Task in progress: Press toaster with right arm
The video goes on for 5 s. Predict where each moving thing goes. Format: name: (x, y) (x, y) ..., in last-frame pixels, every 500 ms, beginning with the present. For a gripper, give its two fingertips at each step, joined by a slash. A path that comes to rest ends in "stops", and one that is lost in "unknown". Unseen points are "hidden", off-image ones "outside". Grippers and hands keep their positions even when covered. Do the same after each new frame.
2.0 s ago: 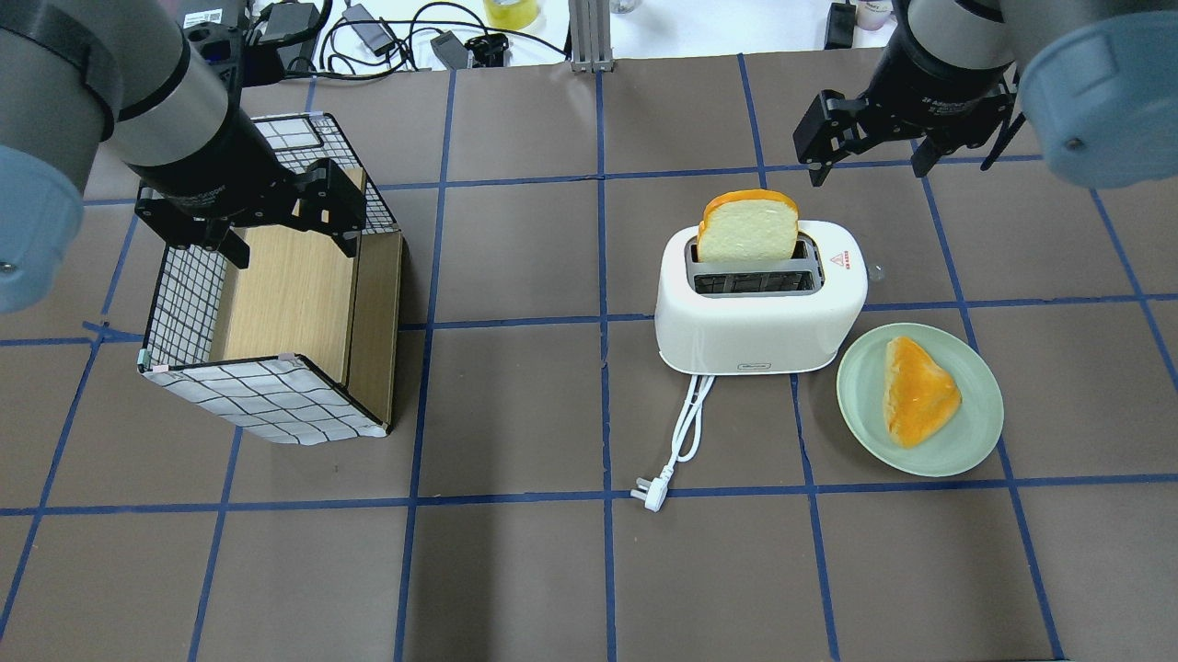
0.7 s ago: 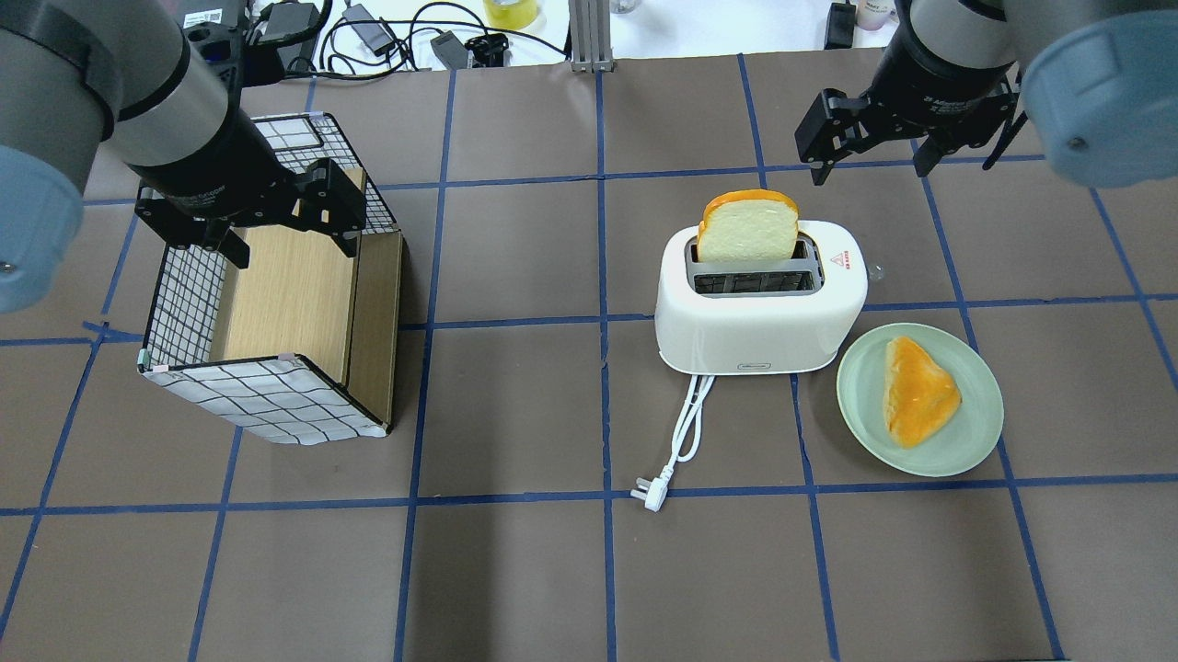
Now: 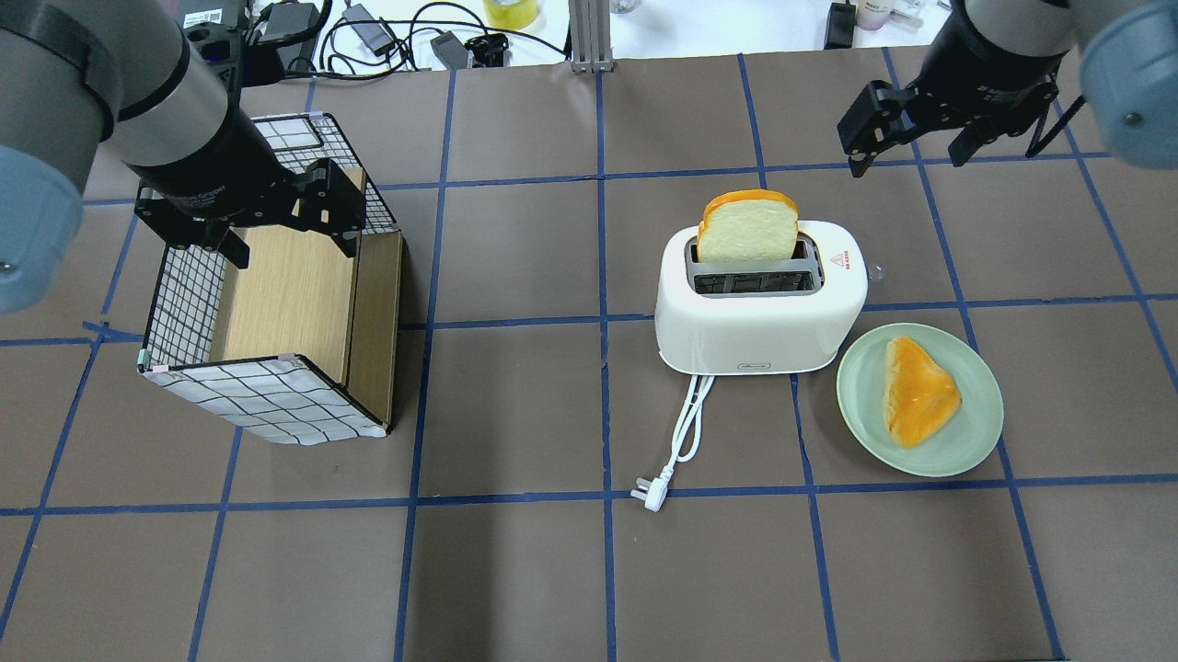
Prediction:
robot's right gripper: (858, 167)/(951, 158) (915, 148)/(971, 144) (909, 138)/(909, 138) (895, 172)/(895, 172) (904, 240)/(905, 240) (908, 266)/(908, 266) (891, 244)/(891, 245) (883, 252)/(883, 252) (869, 256)/(869, 256) (864, 265)/(864, 265) (871, 278)/(871, 278)

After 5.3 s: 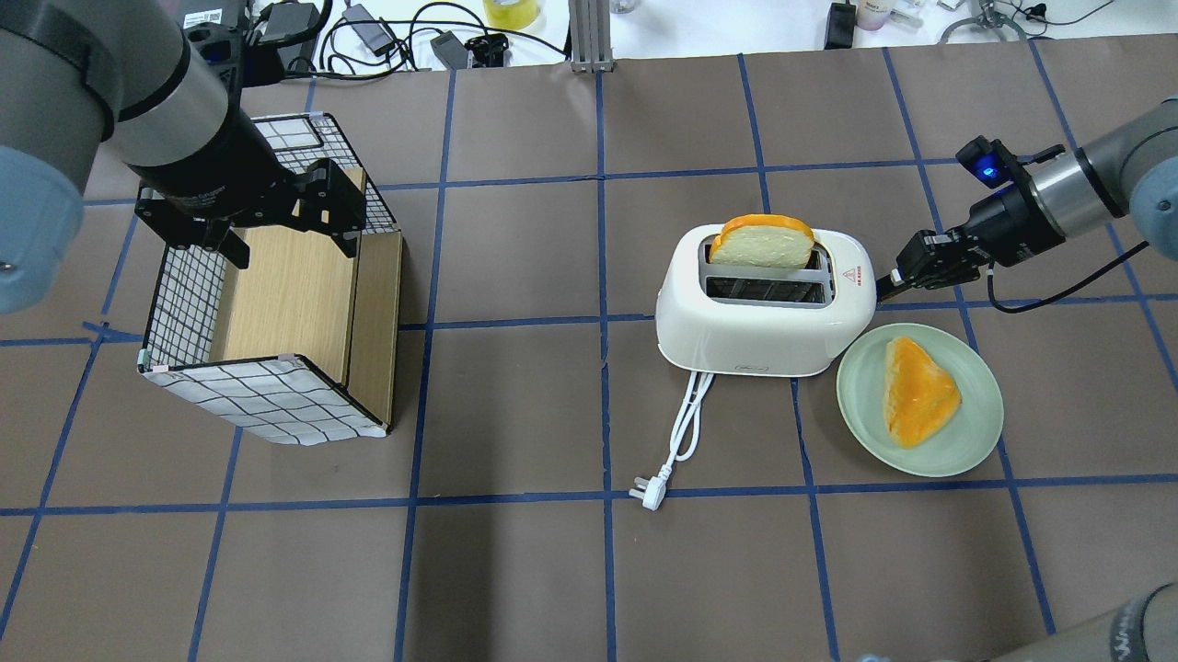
square bread slice: (760, 256) (780, 256) (788, 256) (772, 252) (750, 242) (756, 221) stops
robot's right gripper: (878, 290)/(878, 290) (884, 306)/(884, 306) (883, 315)/(883, 315) (883, 317)/(883, 317) (872, 282)/(872, 282) (892, 237)/(893, 237) (965, 197)/(1001, 203) (1006, 151)/(1105, 167) (917, 131)/(1018, 156) (835, 138)/(935, 160) (808, 148)/(909, 148)

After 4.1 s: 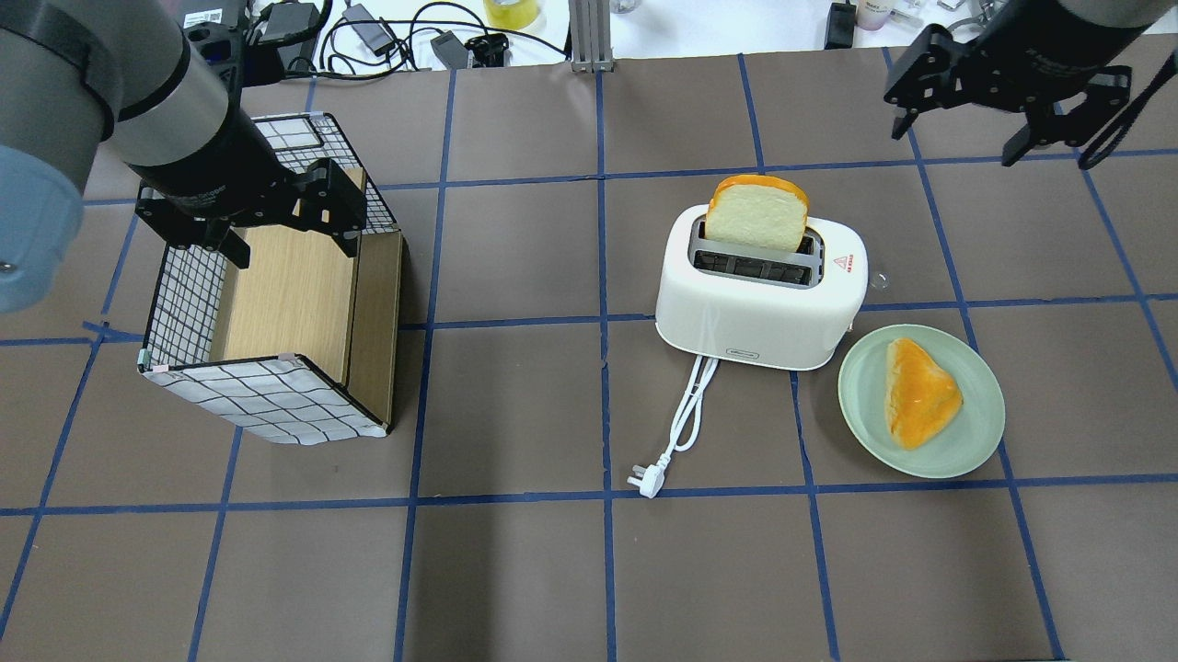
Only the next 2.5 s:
robot's right gripper: (904, 131)/(1005, 156) (828, 140)/(928, 160) (809, 147)/(910, 146) (825, 142)/(925, 137) (838, 144)/(939, 140) (841, 156)/(943, 156)

